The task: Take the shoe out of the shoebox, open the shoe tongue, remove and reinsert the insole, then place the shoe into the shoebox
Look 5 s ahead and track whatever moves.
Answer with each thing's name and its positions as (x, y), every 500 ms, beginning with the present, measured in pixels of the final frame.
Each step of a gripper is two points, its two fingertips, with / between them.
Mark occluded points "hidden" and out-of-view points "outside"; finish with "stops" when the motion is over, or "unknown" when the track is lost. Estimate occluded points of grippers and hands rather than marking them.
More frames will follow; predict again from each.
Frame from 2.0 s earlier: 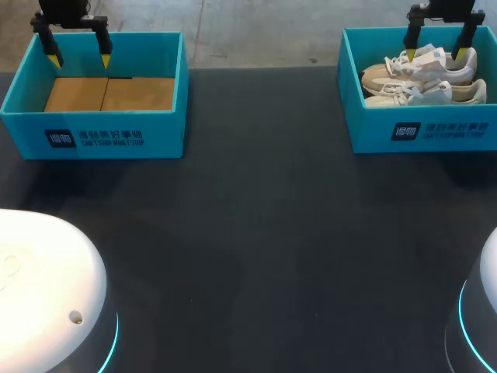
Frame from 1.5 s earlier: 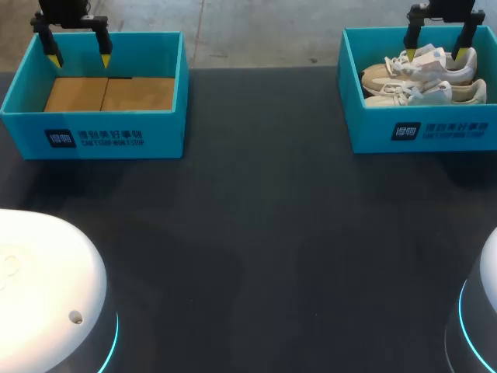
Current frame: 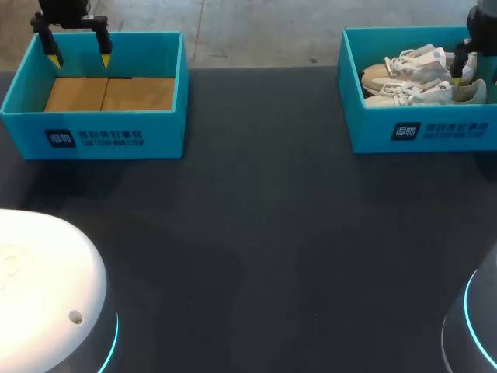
white and beige sneaker: (425, 102) (425, 102) (425, 102) (425, 97) (426, 84) (428, 65) (429, 48) (428, 45) (427, 47) (399, 63) (359, 77)
robot's right gripper: (458, 86)/(492, 83) (466, 94)/(495, 91) (468, 101)/(490, 99) (478, 104)/(484, 104) (486, 92)/(490, 92) (492, 64)/(495, 63) outside outside outside (470, 54)/(475, 53) (436, 71)/(441, 70)

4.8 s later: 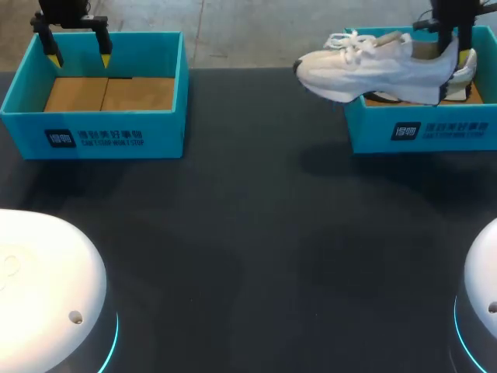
white and beige sneaker: (377, 71) (332, 87) (294, 126) (273, 160) (263, 188) (257, 209) (259, 223) (262, 228) stops
robot's right gripper: (450, 64)/(455, 63) (408, 82)/(413, 81) (370, 119)/(375, 118) (353, 151)/(358, 150) (339, 175)/(344, 174) (330, 202)/(334, 200) (335, 214)/(339, 213) (325, 221)/(340, 217) (304, 209)/(343, 191) (297, 202)/(328, 173) (302, 205)/(326, 172)

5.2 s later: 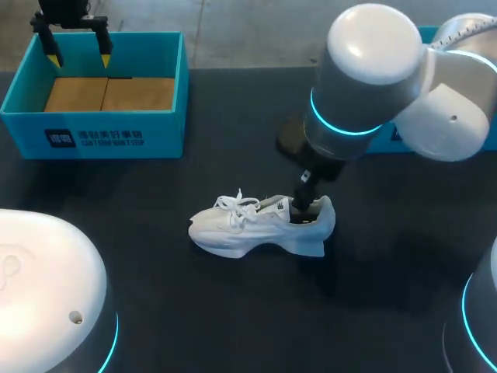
robot's right gripper: (302, 206)/(324, 172) (314, 209)/(320, 169) (336, 213)/(334, 172) (341, 214)/(337, 173) (344, 218)/(340, 176) (352, 223)/(349, 185) (345, 234)/(342, 199) (328, 240)/(328, 207) (317, 246)/(318, 213) (310, 247)/(311, 215) (314, 241)/(313, 214)

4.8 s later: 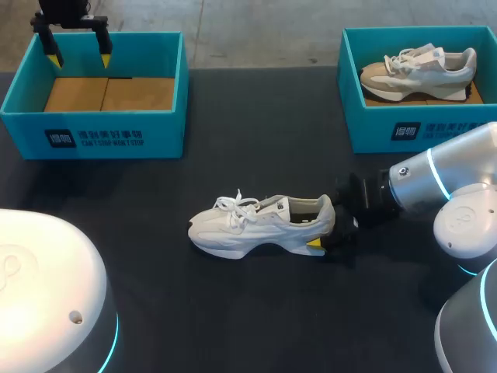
white and beige sneaker: (262, 228) (272, 222) stops
robot's left gripper: (64, 65)/(104, 64) (64, 65)/(104, 64) (64, 65)/(104, 64) (64, 65)/(104, 64) (78, 73)/(118, 70) (96, 91)/(136, 84) (133, 102)/(176, 99) (162, 112)/(204, 109) (188, 132)/(232, 129) (206, 152)/(250, 152) (210, 153)/(253, 153)
robot's right gripper: (310, 244)/(309, 217) (321, 236)/(319, 209) stops

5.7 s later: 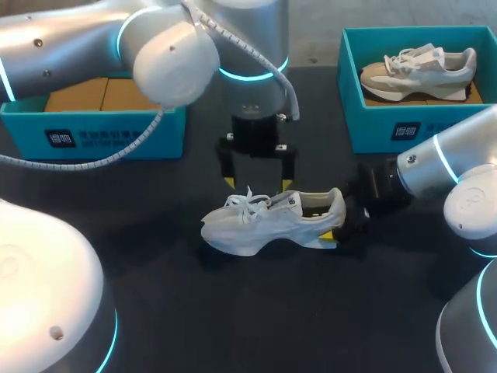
robot's left gripper: (237, 184)/(281, 185) (255, 191)/(297, 192) (262, 197)/(303, 200) (253, 199)/(293, 204) (244, 194)/(281, 197) (251, 196)/(258, 196) (235, 193)/(237, 193) (219, 206)/(221, 206) (200, 218)/(229, 216) (192, 229)/(233, 225) (202, 207)/(243, 208)

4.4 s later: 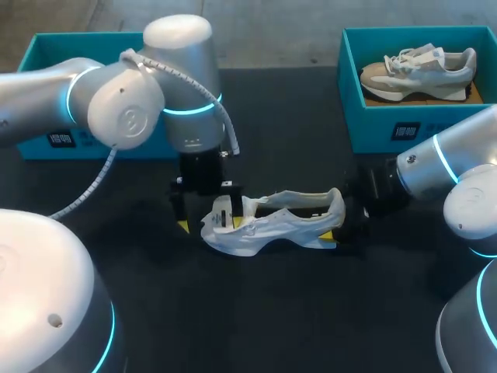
robot's left gripper: (191, 228)/(233, 225) (200, 212)/(242, 211) (214, 185)/(251, 195) (245, 173)/(255, 182) (253, 176)/(253, 176) (268, 179)/(268, 179) (283, 182)/(283, 183) (290, 176)/(290, 176) (291, 188)/(291, 188) (300, 202)/(300, 202) (302, 216)/(302, 216)

